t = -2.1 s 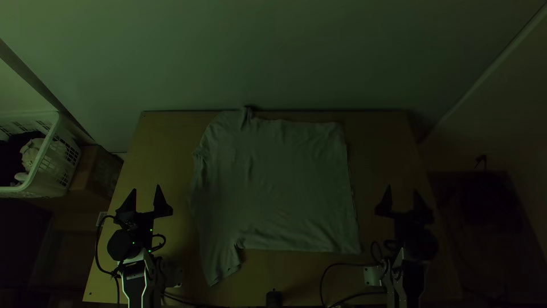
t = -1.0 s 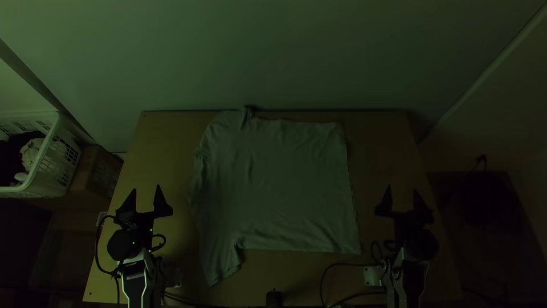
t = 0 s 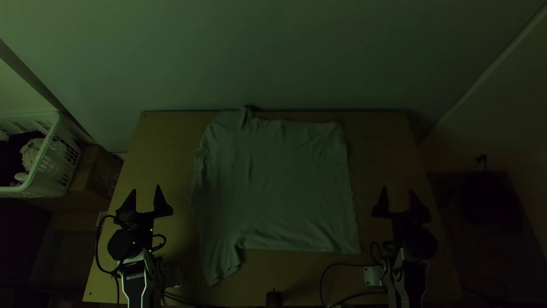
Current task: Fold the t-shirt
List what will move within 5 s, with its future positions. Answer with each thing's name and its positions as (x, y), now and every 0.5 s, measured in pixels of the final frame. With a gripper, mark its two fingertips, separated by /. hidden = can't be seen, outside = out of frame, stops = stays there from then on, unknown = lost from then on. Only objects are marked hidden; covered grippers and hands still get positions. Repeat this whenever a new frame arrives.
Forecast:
robot's left gripper: (135, 190)/(162, 185) (130, 180)/(158, 176) (124, 141)/(154, 139) (137, 109)/(165, 108) (162, 99)/(187, 99) (186, 108)/(207, 107) (199, 113)/(218, 113) (205, 121)/(223, 121) stops
robot's right gripper: (383, 185)/(410, 188) (386, 172)/(415, 173) (388, 144)/(418, 144) (373, 111)/(402, 110) (352, 102)/(376, 103) (344, 106)/(366, 108) (339, 118)/(359, 121) (338, 119)/(358, 123) (338, 117)/(358, 122) (335, 123)/(354, 129) (332, 121)/(350, 127)

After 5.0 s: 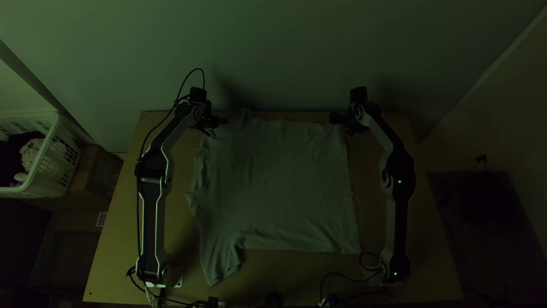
light gray t-shirt: (270, 188) (270, 188) (270, 189) (270, 190) (270, 194) (270, 198) (270, 202) stops
robot's left gripper: (205, 124)/(224, 125) (204, 125)/(223, 125) (197, 117)/(217, 117) (204, 125)/(204, 125) (201, 133)/(201, 133) (198, 145)/(198, 145) (197, 161)/(197, 161) (191, 175)/(211, 174) (180, 181)/(202, 183) (177, 218)/(200, 223) (178, 239)/(201, 246)
robot's right gripper: (332, 121)/(350, 127) (328, 122)/(346, 128) (330, 120)/(349, 125) (335, 118)/(354, 124) (335, 131)/(355, 136) (333, 145)/(354, 148) (336, 154)/(358, 157) (340, 164)/(363, 167) (353, 161)/(377, 165) (358, 179)/(383, 186) (350, 210)/(375, 213)

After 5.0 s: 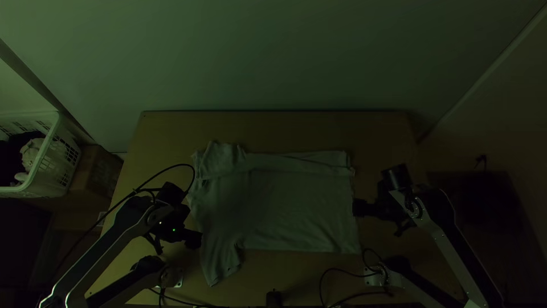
light gray t-shirt: (269, 204) (269, 204) (269, 204) (268, 202) (268, 199) (268, 196) (267, 186) (266, 178) (266, 175) (266, 171) (266, 169)
robot's left gripper: (178, 239)/(201, 246) (184, 239)/(207, 244) (189, 239)/(211, 248) (188, 224)/(211, 232) (185, 222)/(208, 229) (182, 213)/(206, 217) (182, 198)/(205, 202) (184, 185)/(207, 187) (198, 164)/(198, 164) (193, 157)/(214, 159) (193, 151)/(209, 146)
robot's right gripper: (350, 210)/(375, 213) (346, 228)/(370, 229) (345, 235)/(369, 234) (346, 246)/(370, 243) (341, 250)/(364, 245) (341, 242)/(364, 237) (342, 211)/(366, 208) (341, 189)/(364, 187) (337, 171)/(360, 170) (336, 153)/(358, 152) (353, 143)/(376, 142)

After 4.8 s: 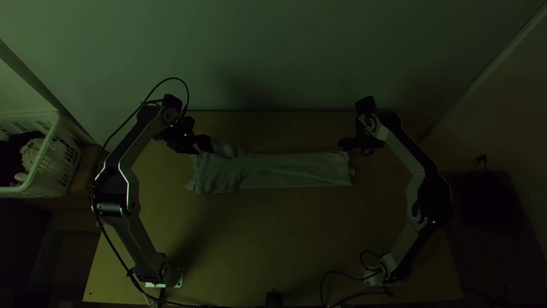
light gray t-shirt: (266, 169) (266, 169) (266, 169) (266, 169) (268, 169) (270, 169) (247, 171) (206, 169) (197, 166) (202, 165) (217, 166)
robot's left gripper: (195, 154)/(214, 152) (185, 159)/(199, 153) (180, 169)/(190, 163) (191, 175)/(200, 169) (206, 172)/(216, 167) (216, 170)/(231, 169) (194, 179)/(212, 176) (143, 167)/(162, 163) (127, 160)/(149, 159) (159, 150)/(181, 158) (192, 154)/(212, 167)
robot's right gripper: (346, 148)/(369, 146) (362, 132)/(387, 133) (356, 136)/(382, 137) (355, 140)/(381, 141) (353, 142)/(379, 142) (353, 147)/(379, 148) (351, 149)/(377, 150) (355, 150)/(380, 152) (356, 151)/(381, 153) (362, 150)/(388, 152) (373, 154)/(399, 158)

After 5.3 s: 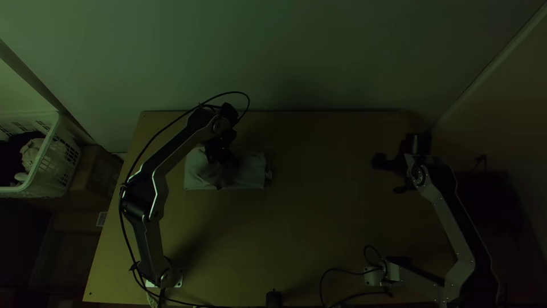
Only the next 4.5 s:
robot's left gripper: (211, 155)/(230, 168) (259, 163)/(278, 176) (261, 153)/(282, 160) (217, 111)/(240, 115) (134, 89)/(164, 89) (103, 115)/(137, 114) (109, 163)/(141, 158) (124, 184)/(153, 179) (136, 189)/(163, 185) (142, 188)/(169, 186)
robot's right gripper: (377, 158)/(403, 163) (377, 162)/(403, 167) (377, 159)/(403, 164) (386, 126)/(416, 130) (422, 92)/(462, 95) (436, 121)/(482, 121) (418, 170)/(459, 171) (390, 179)/(423, 179) (373, 185)/(399, 186) (371, 187)/(394, 190)

